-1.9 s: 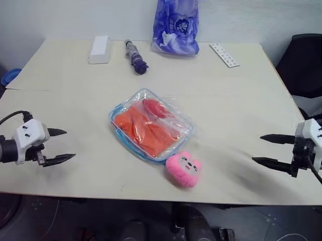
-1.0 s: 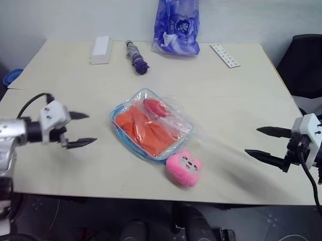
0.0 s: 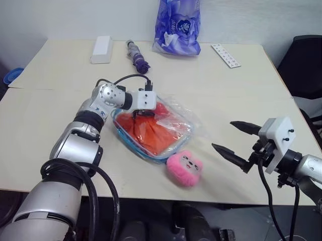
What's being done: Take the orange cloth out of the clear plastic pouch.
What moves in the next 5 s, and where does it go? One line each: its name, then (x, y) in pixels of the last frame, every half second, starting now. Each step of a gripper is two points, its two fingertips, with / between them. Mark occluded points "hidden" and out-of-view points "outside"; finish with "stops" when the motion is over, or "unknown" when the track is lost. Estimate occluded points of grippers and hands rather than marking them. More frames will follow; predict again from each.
clear plastic pouch with blue trim: (152, 127) (146, 126) (154, 126) (152, 126) (150, 126) (152, 126) (154, 126) (162, 124) (168, 111) (166, 109) (162, 109)
orange cloth: (149, 127) (143, 126) (152, 126) (150, 126) (148, 126) (149, 125) (150, 125) (159, 125) (166, 111) (165, 108) (161, 109)
pink plush keychain: (185, 168) (180, 167) (187, 169) (185, 169) (183, 168) (183, 168) (184, 168) (192, 169) (195, 154) (194, 149) (173, 148)
clear plastic bag with red item: (174, 117) (113, 84) (49, 114) hidden hidden hidden hidden (49, 120) (47, 121) (45, 121) (42, 122)
left gripper: (159, 106)/(156, 114) (96, 92)/(94, 96) (40, 132)/(44, 134) (78, 122)/(77, 132) (116, 112)/(110, 129) (122, 112)/(117, 126) (119, 120)/(118, 125) (130, 132)/(129, 134) (144, 126)/(144, 129) (125, 118)/(131, 127) (129, 125)/(133, 139)
right gripper: (230, 123)/(211, 144) (207, 124)/(196, 150) (194, 125)/(188, 150) (204, 127)/(195, 152) (213, 130)/(201, 155) (217, 131)/(204, 156) (216, 130)/(204, 156) (212, 136)/(201, 161) (215, 139)/(202, 163) (210, 142)/(198, 162) (184, 147)/(179, 156)

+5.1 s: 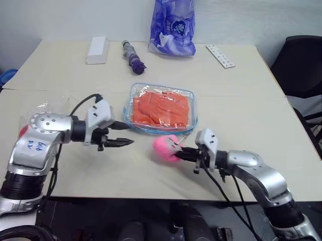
clear plastic pouch with blue trim: (161, 109) (160, 109) (162, 109) (162, 109) (160, 109) (166, 109) (165, 113) (167, 113) (170, 113) (172, 114) (174, 114)
orange cloth: (160, 109) (159, 109) (161, 109) (161, 109) (160, 109) (166, 110) (164, 115) (167, 115) (170, 115) (172, 115) (173, 115)
pink plush keychain: (168, 148) (165, 148) (166, 148) (166, 148) (165, 147) (131, 137) (86, 130) (93, 129) (100, 129) (105, 129) (109, 129)
clear plastic bag with red item: (42, 123) (41, 123) (42, 122) (43, 122) (41, 123) (35, 128) (37, 125) (40, 123) (43, 121) stops
left gripper: (131, 127)/(134, 142) (162, 135)/(162, 149) (161, 141)/(160, 150) (159, 144)/(158, 148) (157, 144)/(156, 147) (123, 136)/(123, 140) (76, 130)/(76, 133) (106, 128)/(106, 134) (136, 126)/(135, 136) (154, 127)/(153, 134) (159, 122)/(160, 126)
right gripper: (178, 148)/(175, 154) (176, 146)/(167, 159) (194, 121)/(187, 139) (192, 120)/(190, 130) (191, 126)/(191, 128) (194, 127)/(194, 129) (197, 131)/(197, 134) (200, 138)/(196, 148) (203, 144)/(194, 163) (203, 146)/(192, 169) (191, 130)/(180, 152)

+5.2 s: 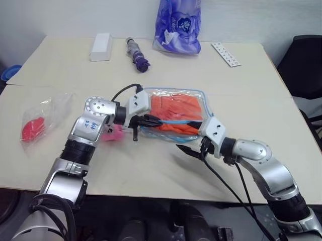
clear plastic pouch with blue trim: (175, 114) (174, 115) (173, 115) (172, 115) (173, 114) (174, 113) (175, 112) (181, 114) (188, 115) (186, 113) (160, 111)
orange cloth: (174, 114) (173, 115) (173, 115) (172, 114) (172, 113) (172, 112) (173, 111) (174, 126) (175, 146) (186, 156) (236, 143)
pink plush keychain: (111, 130) (111, 130) (110, 130) (110, 130) (110, 130) (110, 130) (112, 130) (113, 130) (119, 129) (123, 129) (111, 135)
left gripper: (162, 120)/(163, 124) (162, 121)/(164, 125) (163, 124)/(164, 128) (164, 125)/(165, 128) (165, 121)/(166, 124) (166, 119)/(167, 123) (167, 118)/(168, 122) (165, 114)/(166, 117) (166, 112)/(167, 115) (165, 113)/(166, 116) (141, 120)/(141, 123)
right gripper: (187, 123)/(176, 145) (185, 123)/(175, 142) (185, 125)/(176, 141) (184, 124)/(177, 138) (178, 123)/(174, 131) (176, 123)/(171, 132) (174, 122)/(171, 128) (179, 137)/(178, 142) (185, 154)/(186, 158) (201, 160)/(201, 163) (257, 144)/(254, 151)

